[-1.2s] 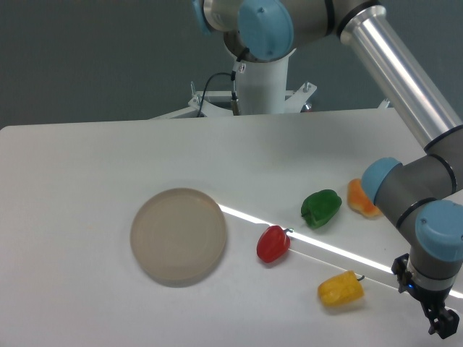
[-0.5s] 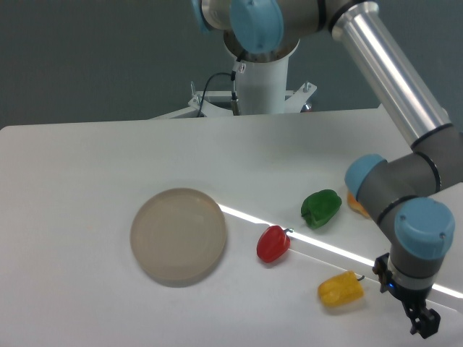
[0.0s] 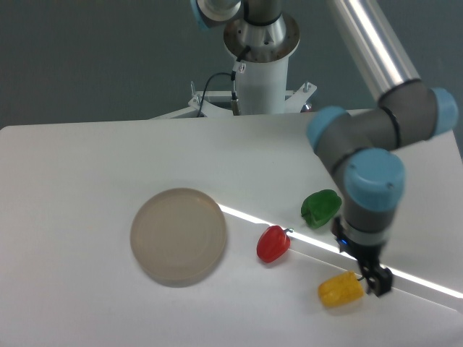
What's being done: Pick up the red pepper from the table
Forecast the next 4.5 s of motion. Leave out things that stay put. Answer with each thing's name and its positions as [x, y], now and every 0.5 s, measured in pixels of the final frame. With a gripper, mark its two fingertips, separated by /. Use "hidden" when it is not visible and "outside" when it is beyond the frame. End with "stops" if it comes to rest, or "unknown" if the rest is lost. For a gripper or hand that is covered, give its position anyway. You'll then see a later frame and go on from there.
red pepper: [273, 244] [273, 244] [273, 244] [273, 244] [273, 244] [273, 244] [274, 244] [281, 245] [310, 251] [374, 239]
gripper: [370, 289]/[344, 252] [312, 248]/[290, 215] [301, 244]/[273, 216] [301, 250]/[272, 224] [284, 245]/[255, 221] [286, 250]/[257, 226] [286, 254]/[258, 230] [282, 250]/[267, 238] [319, 257]/[305, 243] [385, 249]/[371, 233]

